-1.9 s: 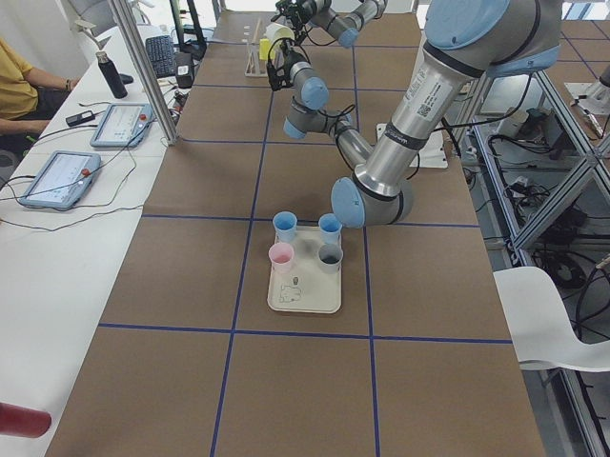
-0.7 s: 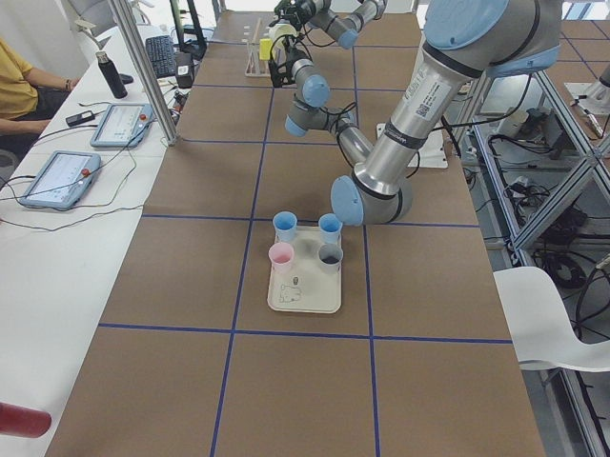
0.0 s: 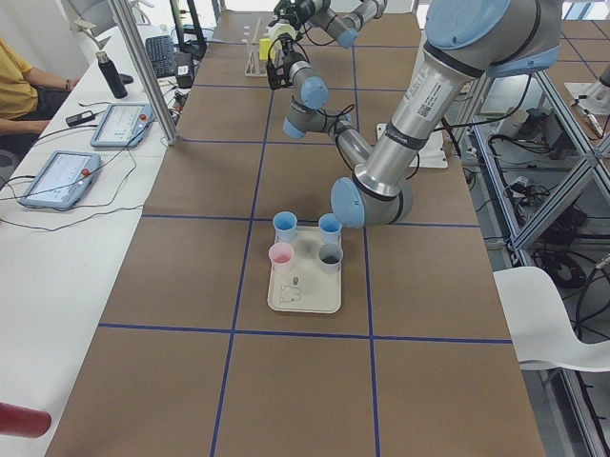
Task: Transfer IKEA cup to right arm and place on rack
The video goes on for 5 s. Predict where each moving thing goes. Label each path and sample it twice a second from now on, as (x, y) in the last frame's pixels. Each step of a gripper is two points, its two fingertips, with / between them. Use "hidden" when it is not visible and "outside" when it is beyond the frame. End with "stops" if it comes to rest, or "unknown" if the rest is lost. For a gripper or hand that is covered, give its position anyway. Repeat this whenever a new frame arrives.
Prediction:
cream white cup: (282, 33) (276, 30) (270, 27) stops
robot's left gripper: (284, 57)/(281, 38) (278, 66)/(276, 47) (276, 71)/(274, 51) stops
robot's right gripper: (271, 28)/(278, 44) (271, 37)/(275, 48) (265, 26)/(266, 30) (260, 14)/(262, 11) (259, 15)/(262, 9) (260, 18)/(263, 13) stops

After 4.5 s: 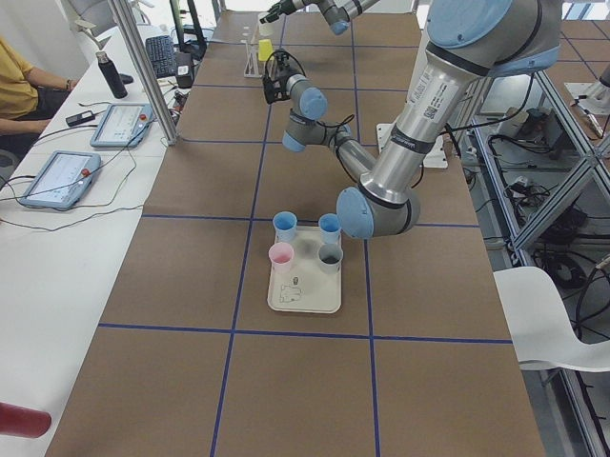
cream white cup: (265, 28) (265, 28) (266, 29) (266, 31) (266, 33) (266, 38) stops
robot's left gripper: (278, 75)/(275, 55) (278, 75)/(275, 54) (277, 74)/(274, 53) (277, 73)/(274, 53) (277, 74)/(274, 54) (277, 75)/(274, 55) (279, 83)/(278, 62) (273, 117)/(278, 96) (266, 178)/(277, 161) (287, 228)/(298, 210) (305, 255)/(315, 235)
robot's right gripper: (261, 22)/(264, 16) (261, 21)/(263, 15) (261, 21)/(264, 15) (262, 25)/(264, 19) (262, 27)/(265, 21) (260, 30)/(263, 23) (263, 33)/(265, 24) (270, 38)/(270, 32) (278, 43)/(276, 39) (286, 52)/(283, 50) (290, 57)/(286, 55)

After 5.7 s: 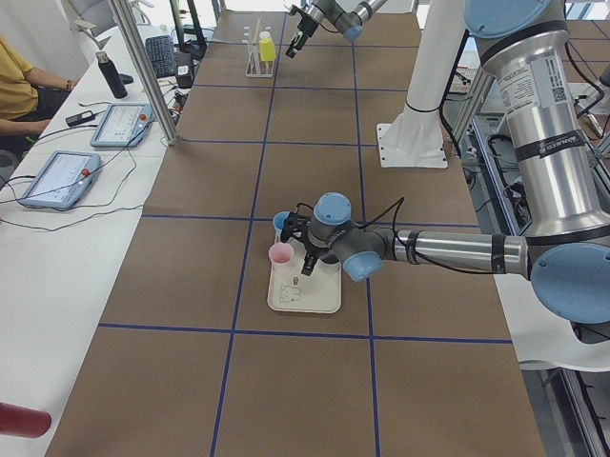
grey cup: (330, 258) (330, 258) (330, 258) (330, 258) (330, 257) (330, 256) (304, 240) (270, 218) (269, 167) (268, 116) (267, 81)
robot's left gripper: (306, 270)/(313, 250) (312, 270)/(320, 250) (319, 273)/(326, 253) (323, 274)/(329, 256) (325, 274)/(330, 261) (326, 265)/(326, 265) (312, 255)/(312, 254) (271, 224)/(271, 223) (248, 154)/(248, 153) (265, 100)/(265, 99) (265, 86)/(265, 85)
robot's right gripper: (290, 58)/(287, 56) (291, 59)/(287, 57) (290, 60)/(287, 58) (289, 60)/(285, 59) (288, 60)/(285, 59) (288, 60)/(284, 59) (288, 60)/(284, 59) (288, 59)/(285, 59) (285, 57)/(284, 59) (282, 52)/(283, 59) (281, 49)/(284, 62)

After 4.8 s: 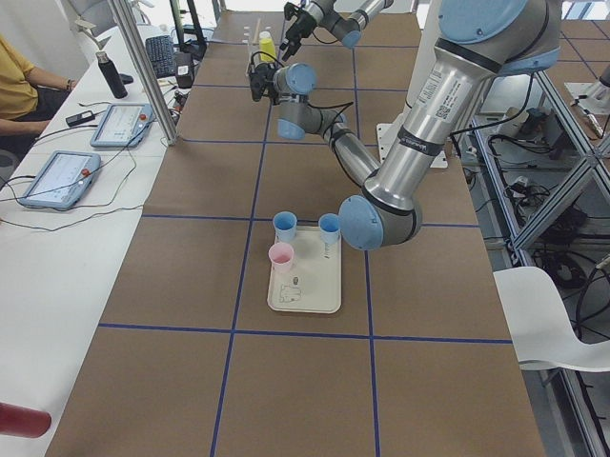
grey cup: (268, 84) (267, 76) (266, 68) (267, 61) (271, 57) (276, 53) (278, 52) (282, 50) (286, 49) stops
robot's left gripper: (266, 87)/(266, 86) (266, 85)/(266, 84) (269, 79)/(268, 79) (272, 74)/(272, 74) (277, 71)/(277, 70) (280, 66)/(280, 66) (283, 65)/(282, 64) (288, 63)/(288, 62) (293, 62)/(293, 61) stops
robot's right gripper: (281, 50)/(283, 61) (282, 46)/(287, 64) (280, 38)/(287, 60) (278, 37)/(286, 59) (278, 37)/(286, 60) (277, 37)/(286, 60) (277, 37)/(287, 60) (276, 37)/(287, 60) (276, 36)/(286, 60) (276, 38)/(285, 59) (277, 43)/(283, 58)

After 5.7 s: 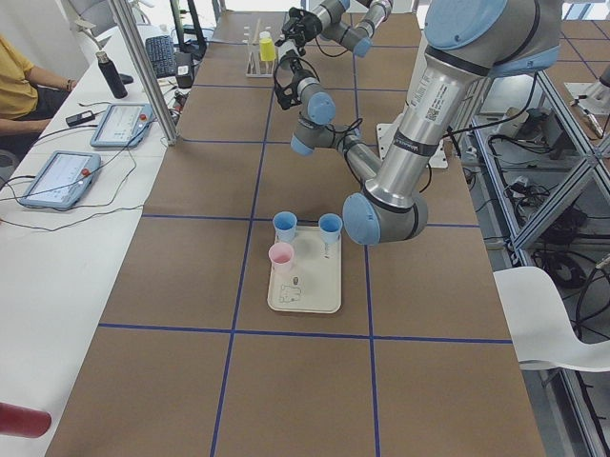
grey cup: (288, 48) (280, 41) (272, 34) (269, 28) (267, 22) (265, 16) (266, 18) (268, 23) (269, 27) (269, 30) (269, 33)
robot's left gripper: (297, 77)/(289, 55) (294, 83)/(287, 60) (293, 87)/(287, 63) (291, 90)/(286, 65) (287, 93)/(285, 68) (286, 101)/(283, 76) (286, 100)/(283, 76) (286, 99)/(283, 74) stops
robot's right gripper: (276, 46)/(281, 60) (265, 42)/(267, 49) (264, 31)/(265, 30) (261, 10)/(262, 6) (257, 0)/outside (257, 6)/(260, 1) (259, 14)/(262, 8) (261, 17)/(264, 11) (261, 20)/(265, 14) stops

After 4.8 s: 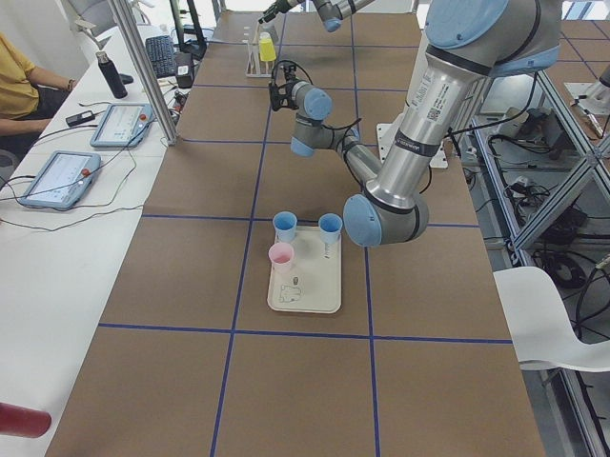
pink cup: (281, 257) (281, 257) (281, 257) (281, 257) (281, 257) (281, 257) (281, 257) (281, 257) (280, 257) (274, 254) (263, 249)
robot's left gripper: (286, 94)/(283, 69) (274, 112)/(277, 87) (248, 156)/(259, 133) (232, 207)/(249, 189) (229, 257)/(249, 238) (252, 269)/(267, 246) (261, 277)/(273, 253) (270, 277)/(281, 254) (279, 278)/(289, 256) (279, 265)/(279, 264) (254, 255)/(254, 254)
robot's right gripper: (260, 23)/(264, 15) (258, 24)/(262, 18) (259, 22)/(263, 20) (263, 27)/(267, 29) (268, 35)/(271, 37) (270, 40)/(272, 42) (270, 41)/(273, 43) (271, 43)/(274, 44) stops

